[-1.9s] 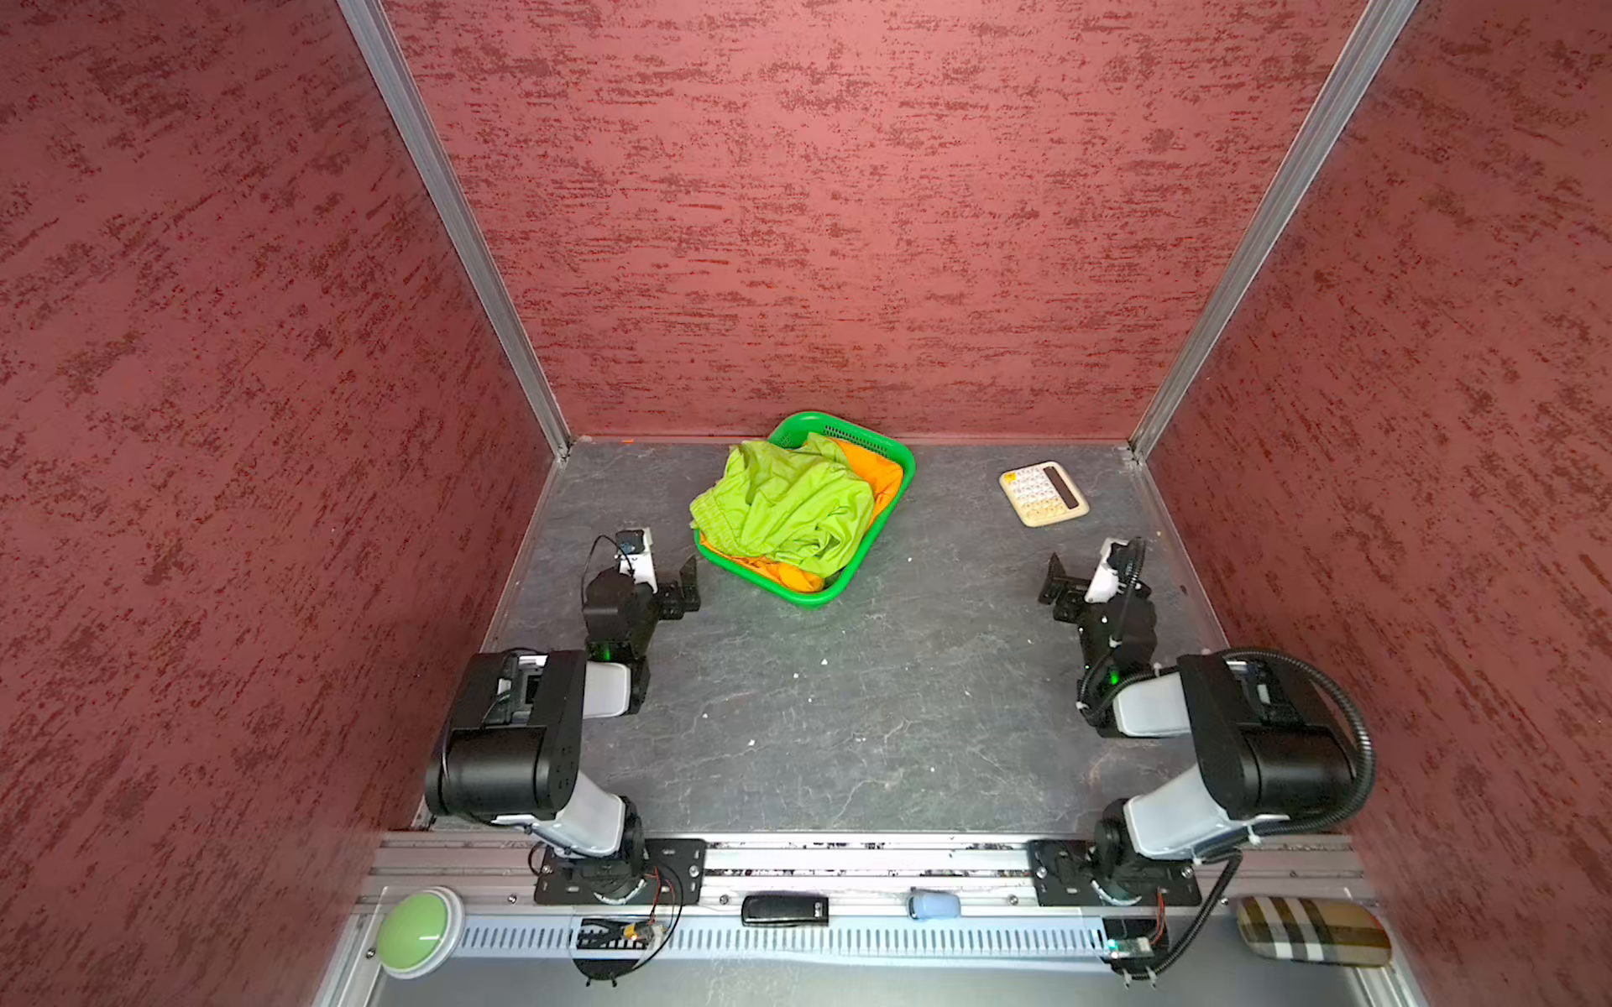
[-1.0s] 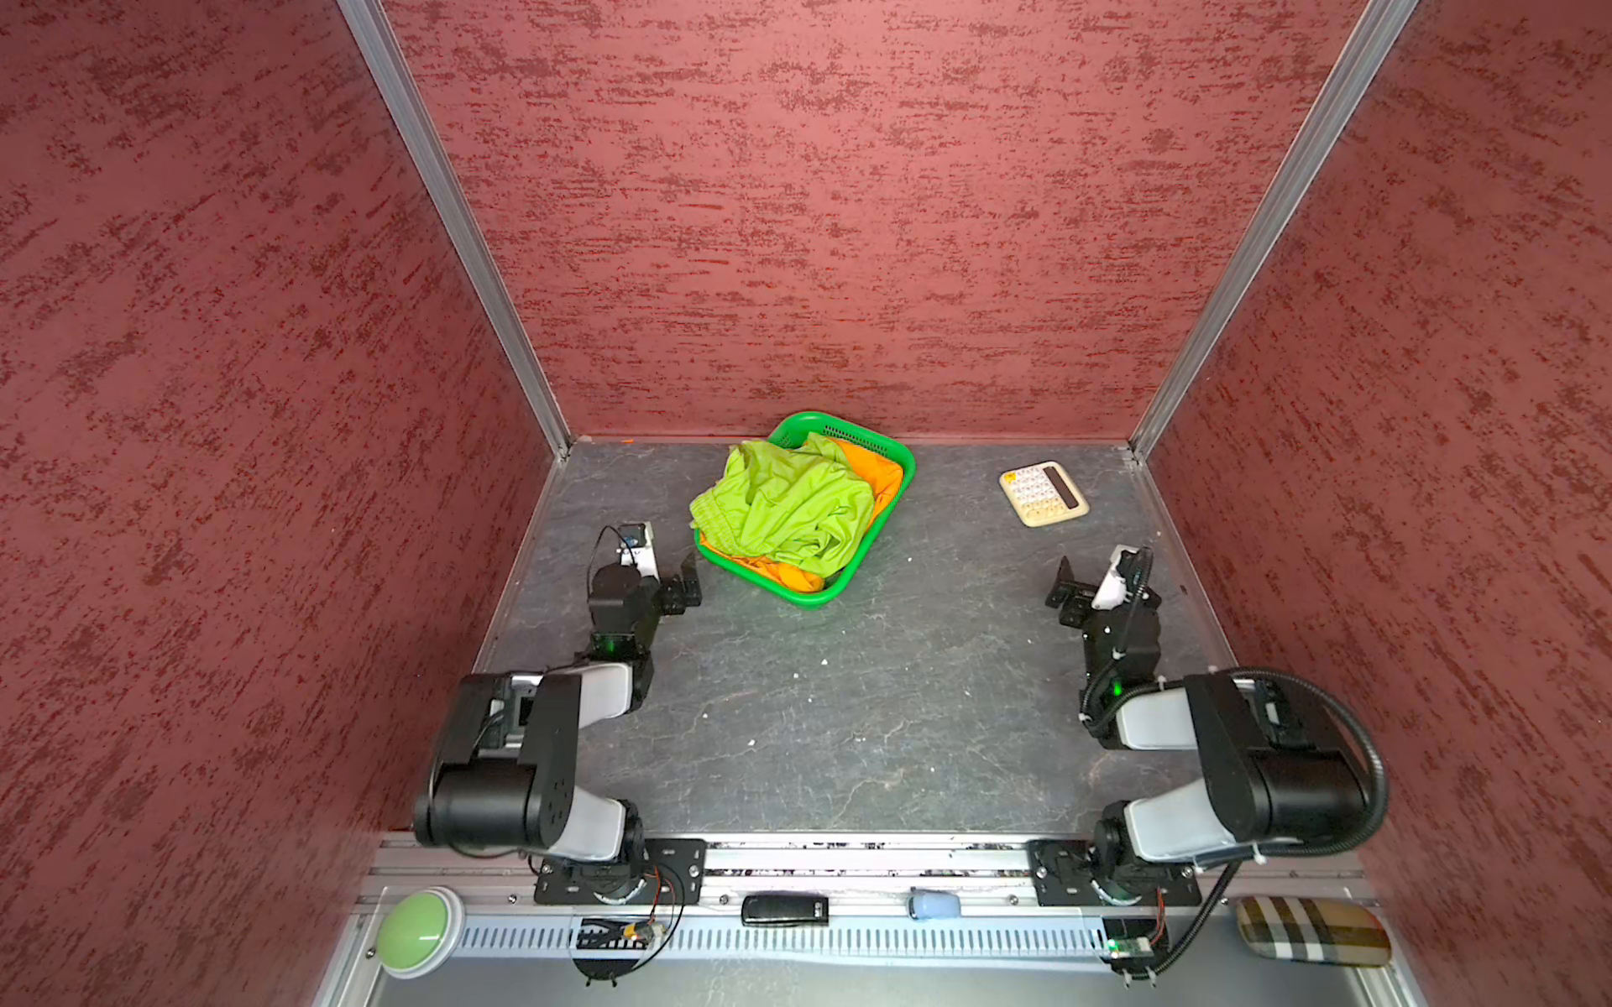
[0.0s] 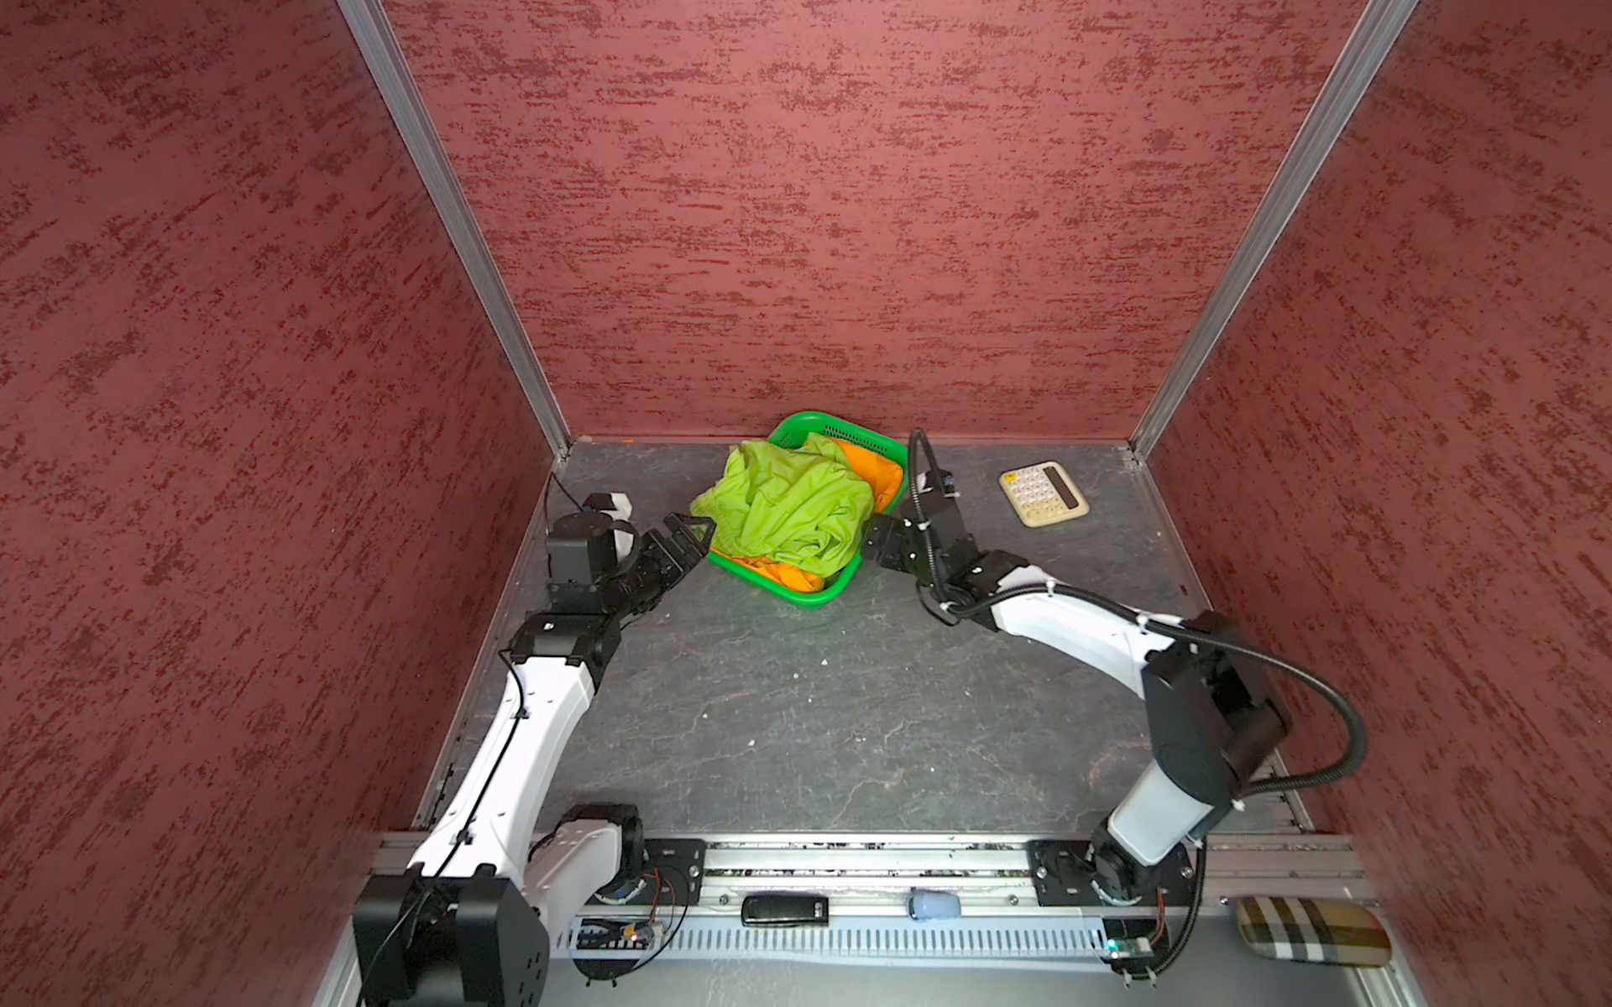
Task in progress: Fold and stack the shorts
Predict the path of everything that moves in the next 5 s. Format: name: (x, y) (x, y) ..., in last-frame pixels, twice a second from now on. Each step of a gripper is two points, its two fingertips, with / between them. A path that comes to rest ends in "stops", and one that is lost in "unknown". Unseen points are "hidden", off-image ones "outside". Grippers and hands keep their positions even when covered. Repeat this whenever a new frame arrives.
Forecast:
green plastic basket: (806, 509) (798, 521) (838, 549) (918, 577) (926, 577) (941, 580) (1009, 616) (1128, 649) (1152, 642) (1151, 627) (1149, 612)
lime green shorts: (783, 506) (782, 525) (824, 556) (906, 586) (918, 592) (938, 592) (1019, 628) (1128, 661) (1144, 654) (1134, 637) (1125, 620)
orange shorts: (811, 514) (803, 525) (837, 553) (912, 582) (924, 582) (941, 583) (1012, 616) (1128, 655) (1152, 648) (1151, 630) (1149, 613)
robot's left gripper: (677, 561)/(714, 523) (704, 582)/(742, 547) (701, 580)/(740, 548) (702, 574)/(741, 543) (684, 571)/(724, 540) (676, 574)/(714, 541) (682, 573)/(718, 539) (693, 572)/(728, 538) (700, 573)/(737, 540) (707, 562)/(746, 531) (771, 551)/(821, 538)
robot's right gripper: (867, 526)/(918, 540) (846, 550)/(873, 556) (896, 580)/(904, 581) (969, 537)/(1039, 540) (819, 557)/(876, 543) (848, 573)/(867, 565) (927, 624)/(940, 616) (1034, 629)/(1050, 626) (1070, 598)/(1086, 599) (1035, 535)/(1096, 540) (1108, 527)/(1180, 557)

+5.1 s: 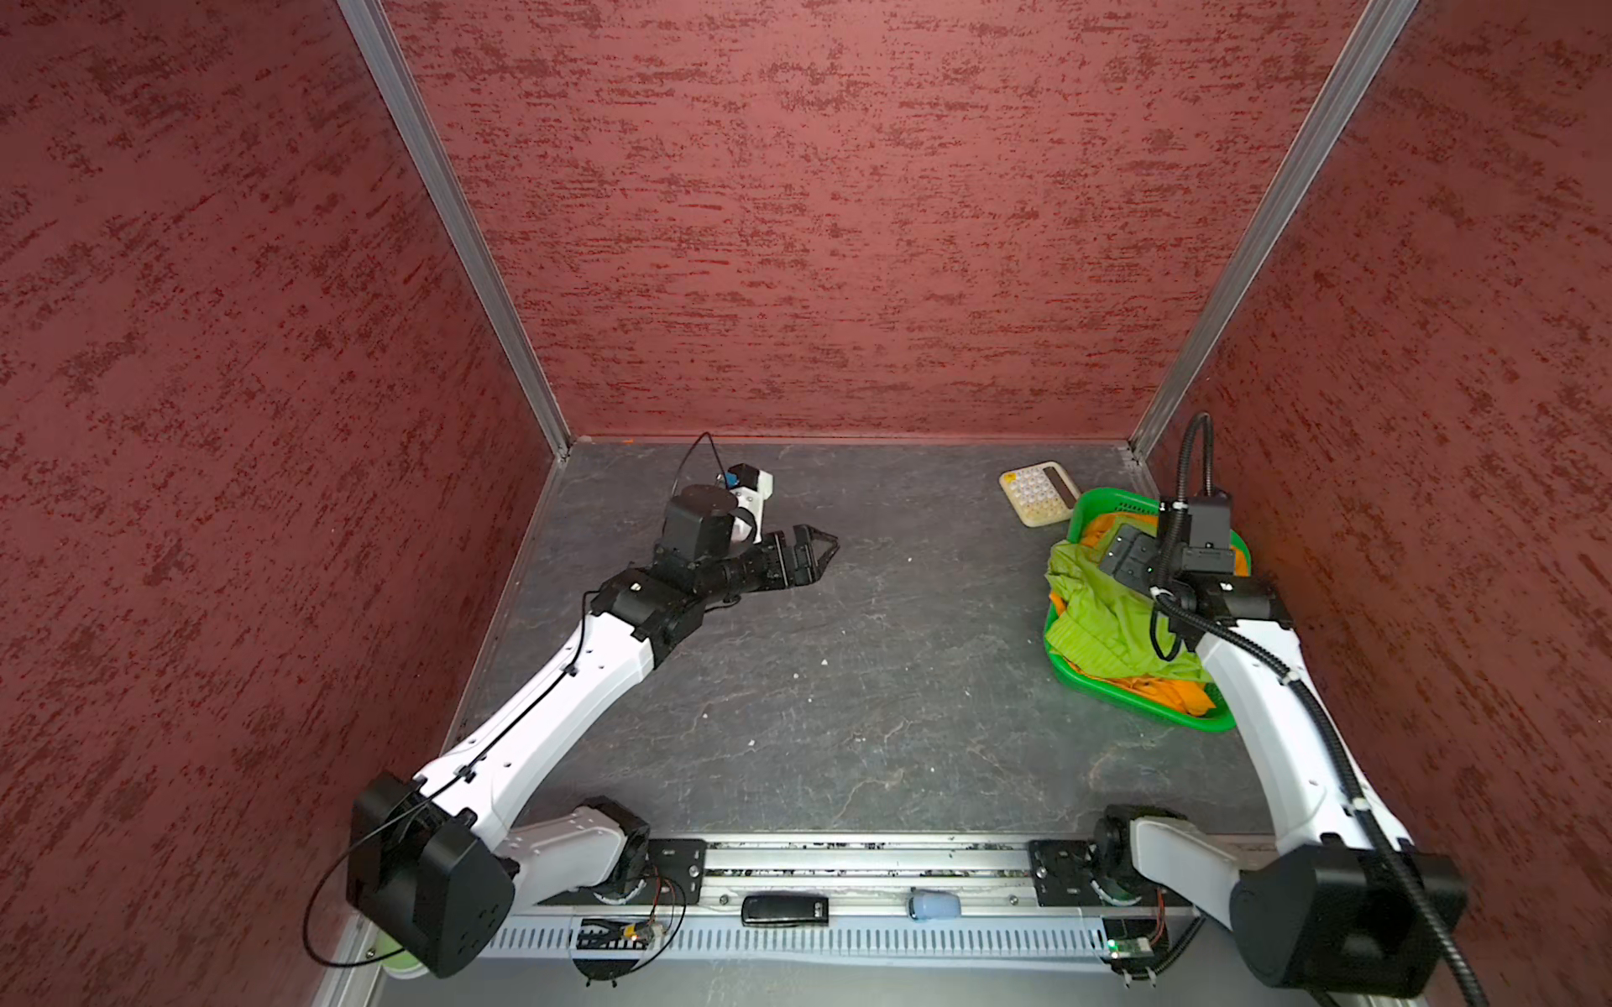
lime green shorts: (1123, 617) (1123, 617) (1126, 609) (1015, 478) (768, 476) (787, 537) (788, 544) (802, 517) (814, 501) (816, 497) (804, 480)
robot's left gripper: (785, 551)/(838, 544) (799, 561)/(858, 565) (809, 528)/(868, 532) (743, 471)/(801, 456) (664, 492)/(716, 463) (696, 556)/(733, 517) (723, 604)/(765, 567) (742, 617)/(787, 585) stops
robot's right gripper: (1119, 549)/(1189, 582) (1121, 569)/(1133, 576) (1143, 528)/(1144, 529) (988, 353)/(988, 353) (884, 373)/(885, 373) (874, 549)/(928, 551) (884, 611)/(926, 612) (916, 498)/(921, 498) (871, 546)/(923, 553) (841, 574)/(874, 586) (860, 534)/(862, 535)

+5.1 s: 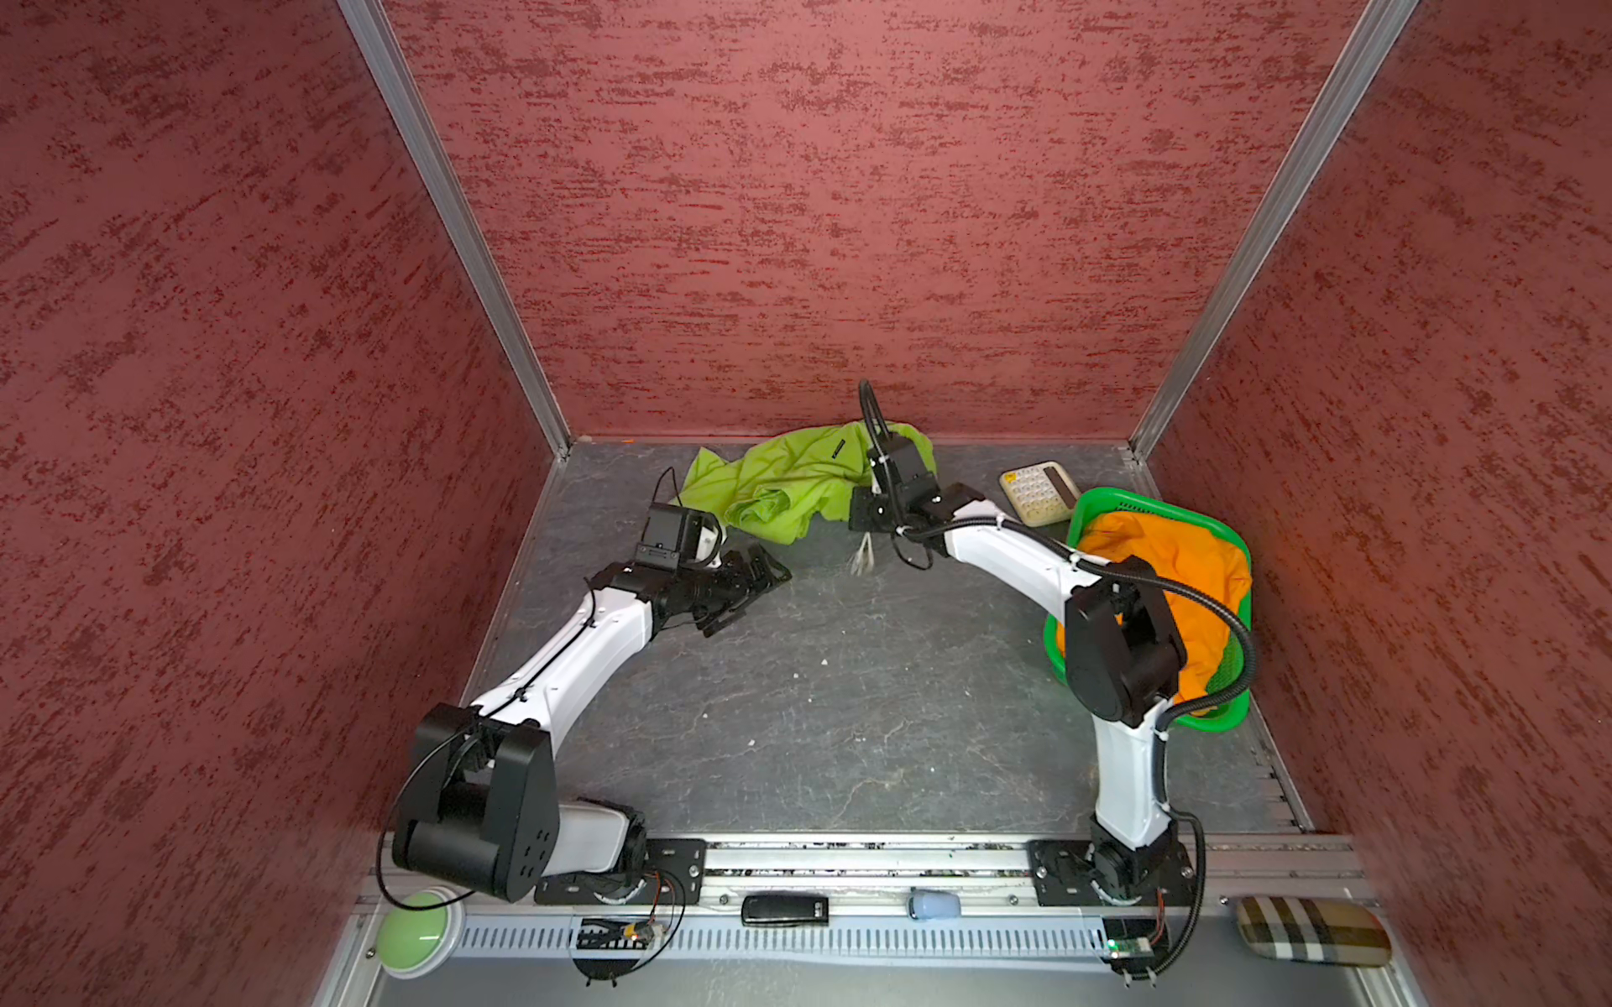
lime green shorts: (801, 476) (813, 480) (824, 521) (821, 493) (929, 428) (899, 485) (857, 518) (861, 516) (861, 516) (836, 528) (803, 544)
robot's left gripper: (746, 609)/(789, 575) (763, 568)/(804, 534) (792, 561)/(837, 535) (813, 571)/(860, 548) (860, 590)/(912, 574) (836, 600)/(889, 583) (770, 610)/(820, 582) (799, 613)/(837, 570) (805, 601)/(821, 569) (790, 570)/(791, 567) (770, 499)/(772, 496)
robot's right gripper: (864, 502)/(865, 502) (882, 376)/(884, 376) (869, 419)/(871, 418) (883, 370)/(885, 371) (948, 322)/(949, 323) (846, 376)/(857, 389) (845, 461)/(890, 485) (913, 527)/(956, 554) (921, 541)/(963, 567) stops

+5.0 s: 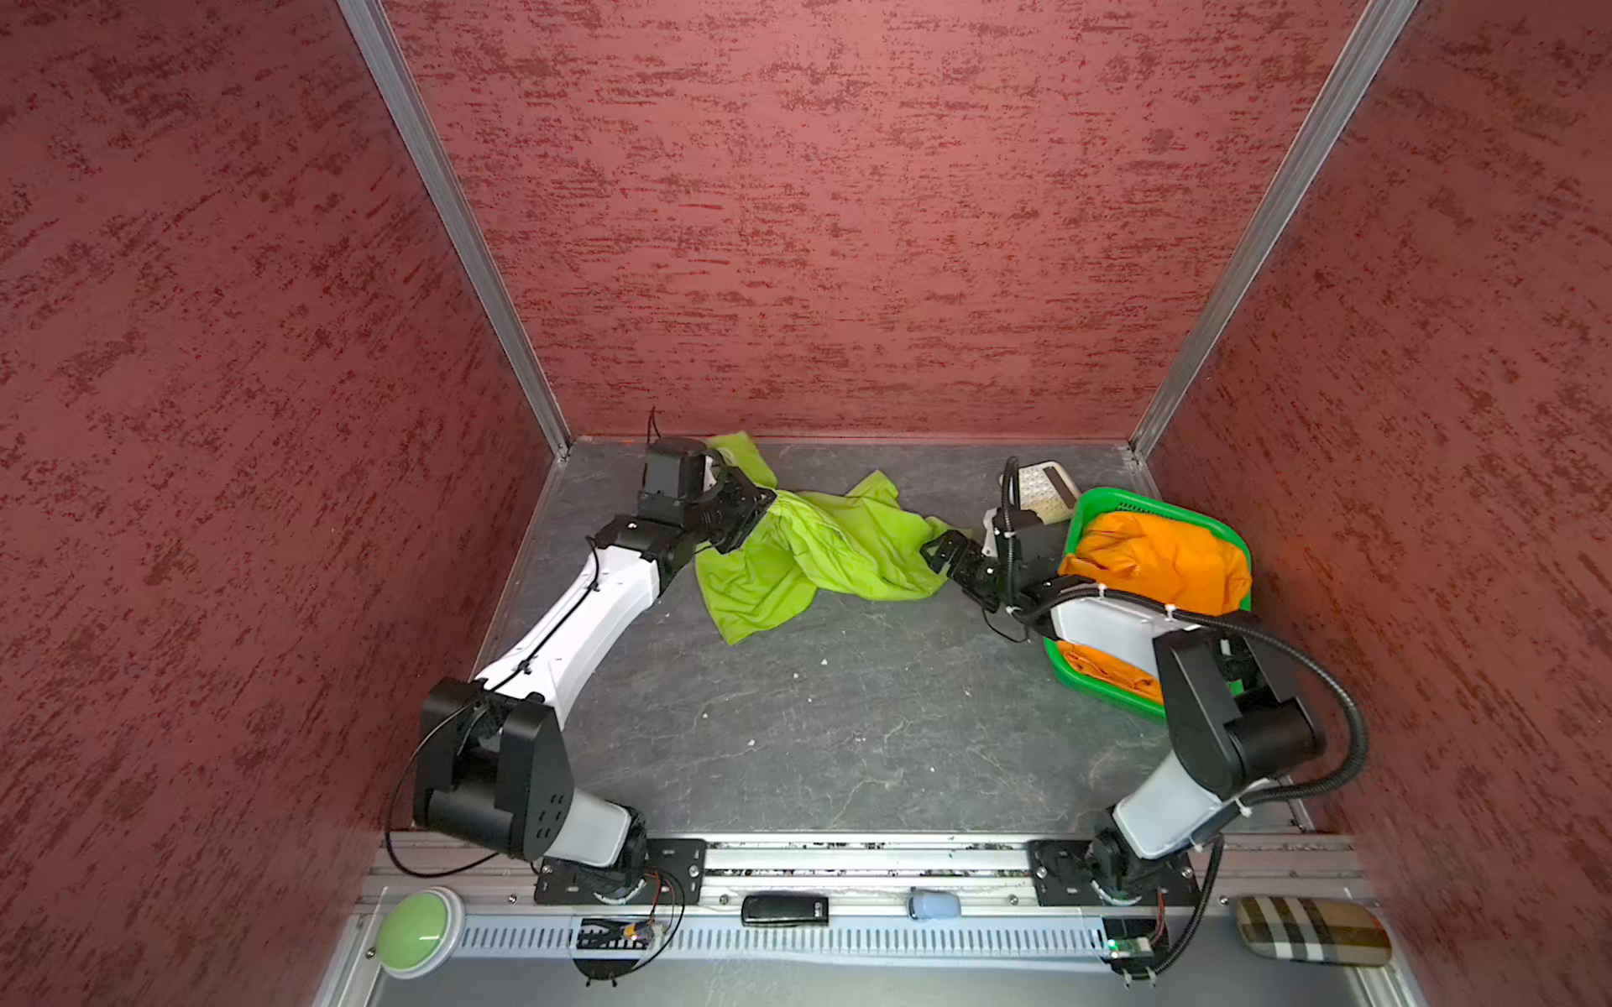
lime green shorts: (803, 544) (793, 564) (768, 566) (874, 390) (844, 528) (844, 584) (844, 585) (846, 588) (844, 604) stops
robot's left gripper: (770, 499)/(772, 496) (735, 504)/(737, 501) (712, 492)/(713, 488) (689, 299)/(690, 295) (691, 614)/(692, 609) (634, 576)/(649, 520) (707, 520)/(730, 472) (713, 551)/(737, 503) (688, 525)/(695, 473) (697, 497)/(692, 461) (702, 530)/(700, 504)
robot's right gripper: (923, 549)/(961, 579) (909, 566)/(943, 595) (924, 504)/(925, 505) (1082, 335)/(1083, 335) (974, 586)/(974, 587) (960, 511)/(1010, 529) (911, 492)/(951, 513) (927, 511)/(966, 533) (942, 546)/(985, 568) (937, 533)/(981, 555) (939, 549)/(983, 571)

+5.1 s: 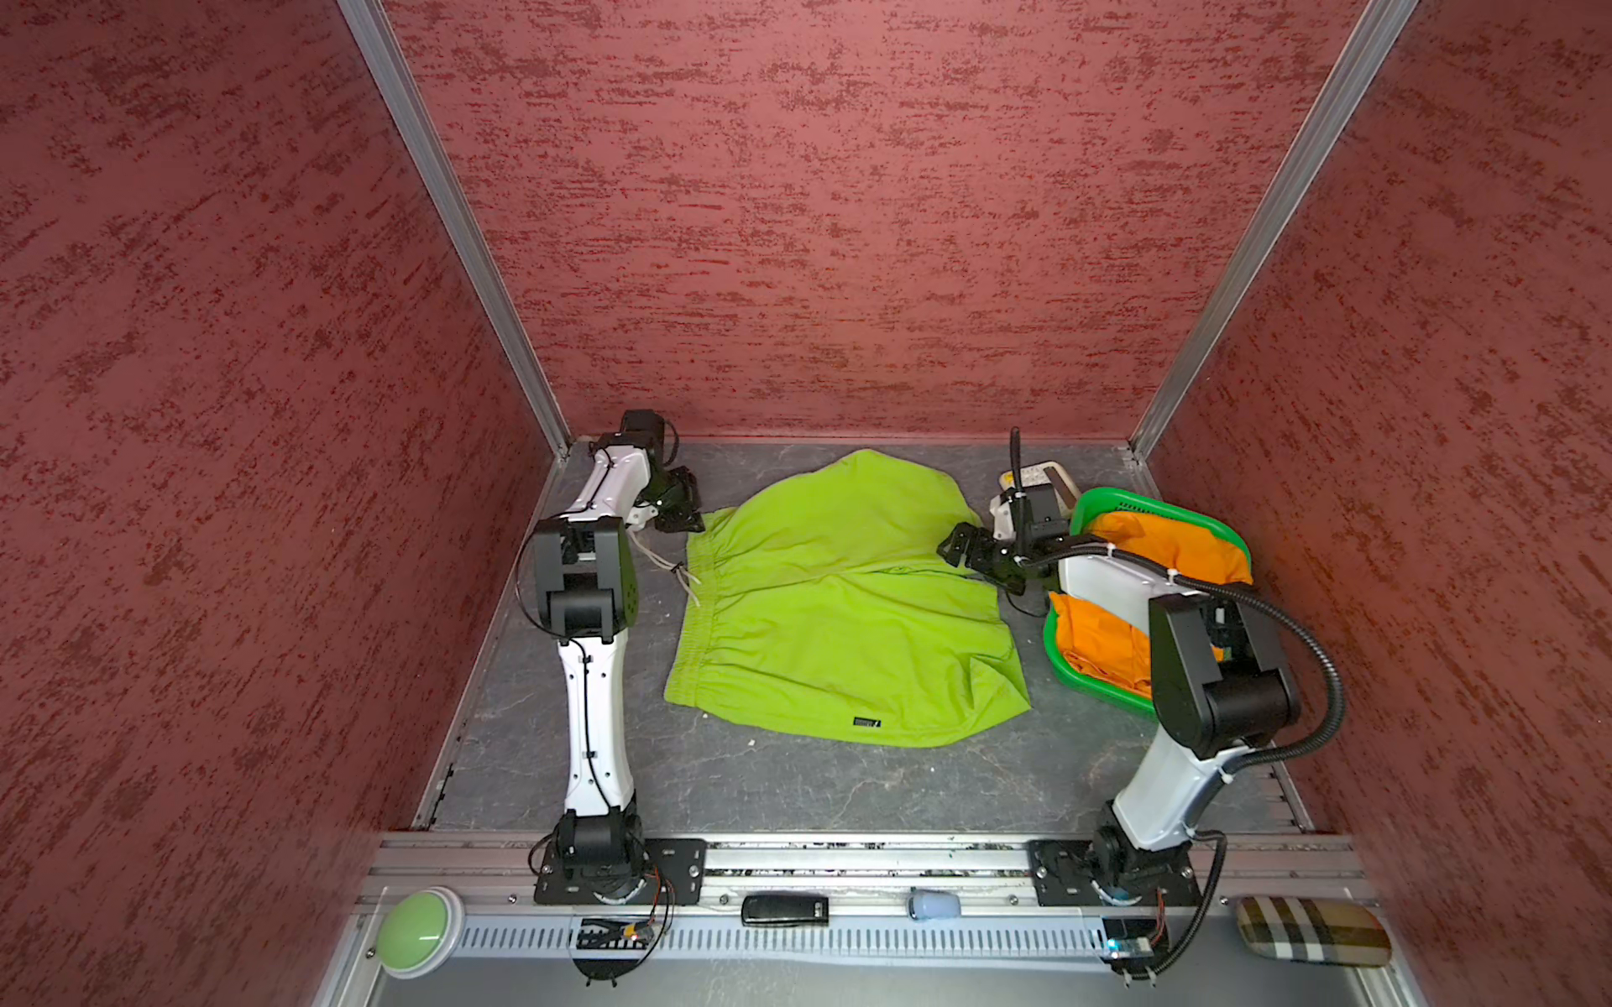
lime green shorts: (844, 604) (844, 604) (826, 592) (826, 594) (827, 614) (828, 634) (829, 650) (832, 658) (821, 646) (807, 629) (803, 626)
robot's left gripper: (702, 529)/(700, 507) (705, 525)/(705, 523) (697, 485)/(697, 468) (723, 533)/(725, 508) (718, 604)/(721, 573) (683, 541)/(689, 484) (690, 550)/(692, 502) (684, 570)/(688, 535) (689, 560)/(690, 557) (688, 496)/(689, 492) (690, 510)/(692, 506)
robot's right gripper: (939, 550)/(983, 571) (941, 545)/(985, 566) (941, 523)/(986, 544) (906, 525)/(948, 545) (924, 575)/(968, 594) (925, 566)/(971, 585) (910, 576)/(957, 593) (909, 571)/(955, 589) (921, 560)/(969, 578) (915, 472)/(962, 491) (908, 492)/(953, 507)

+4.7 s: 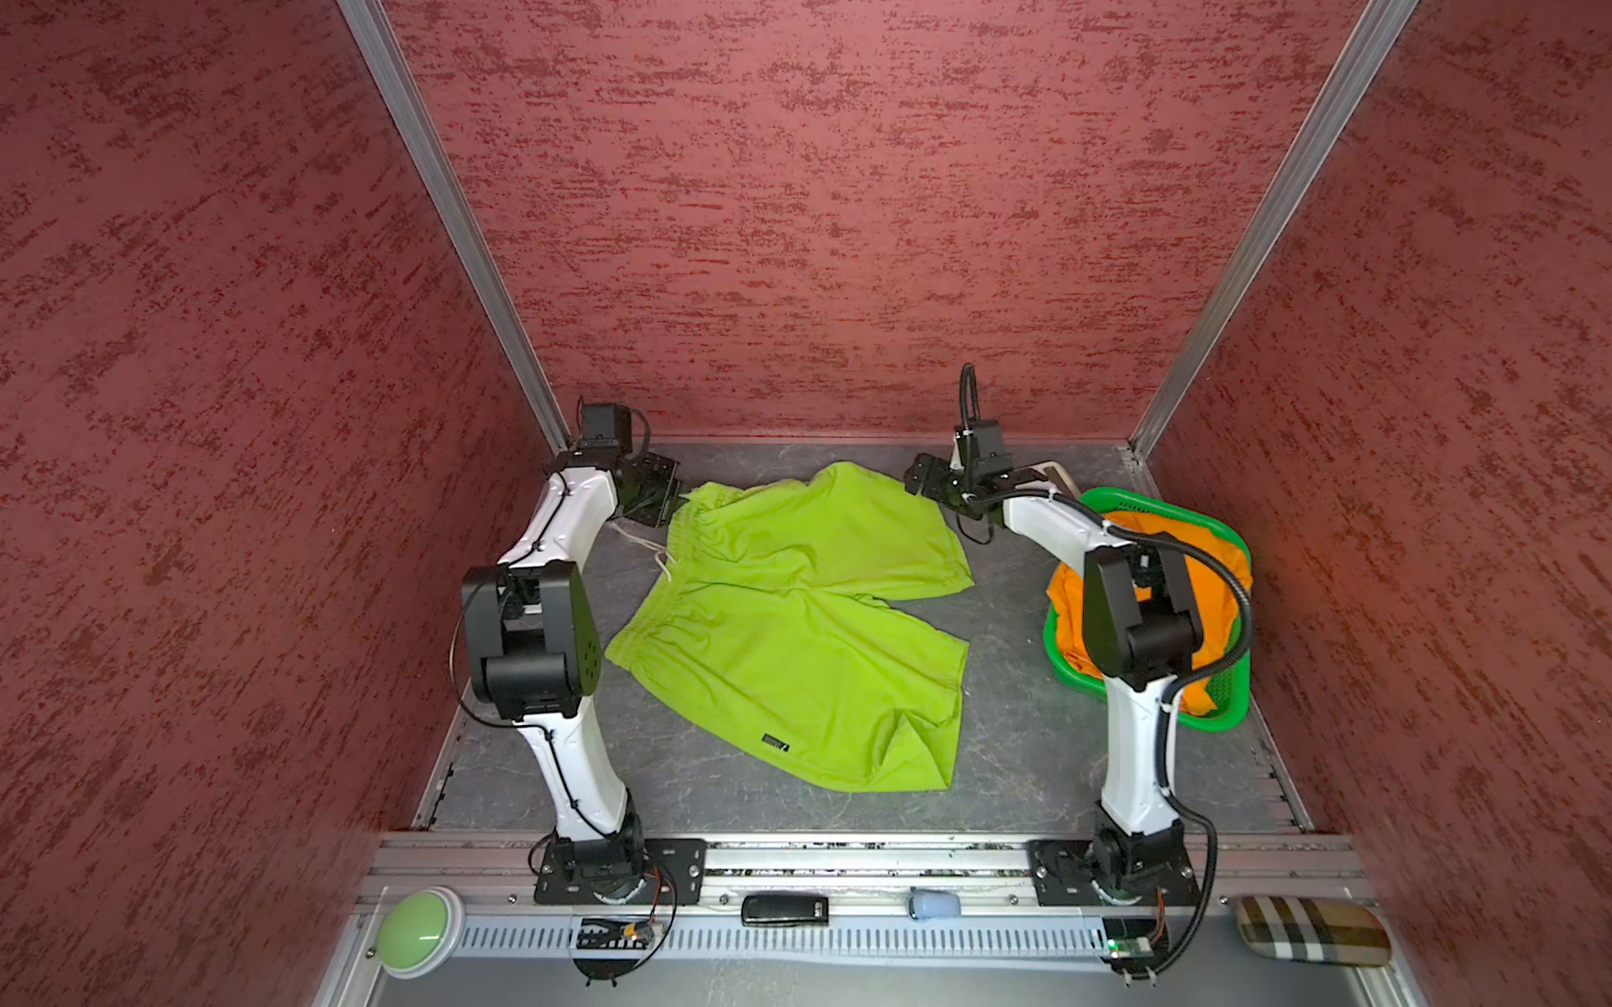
lime green shorts: (803, 624) (803, 627) (789, 587) (787, 577) (794, 586) (798, 592) (798, 592) (805, 573) (809, 573) (810, 592) (811, 607)
robot's left gripper: (687, 498)/(688, 494) (692, 509)/(693, 505) (653, 463)/(654, 459) (662, 543)/(662, 539) (662, 540)/(662, 536) (662, 541)/(663, 537) (662, 535)/(663, 532) (649, 487)/(649, 483) (659, 548)/(659, 544) stops
robot's right gripper: (911, 476)/(956, 495) (906, 488)/(937, 499) (952, 448)/(953, 448) (946, 589)/(985, 602) (917, 510)/(960, 533) (909, 509)/(938, 524) (922, 516)/(925, 517) (944, 481)/(945, 481) (956, 580)/(961, 582) (939, 566)/(984, 595) (940, 597)/(965, 617)

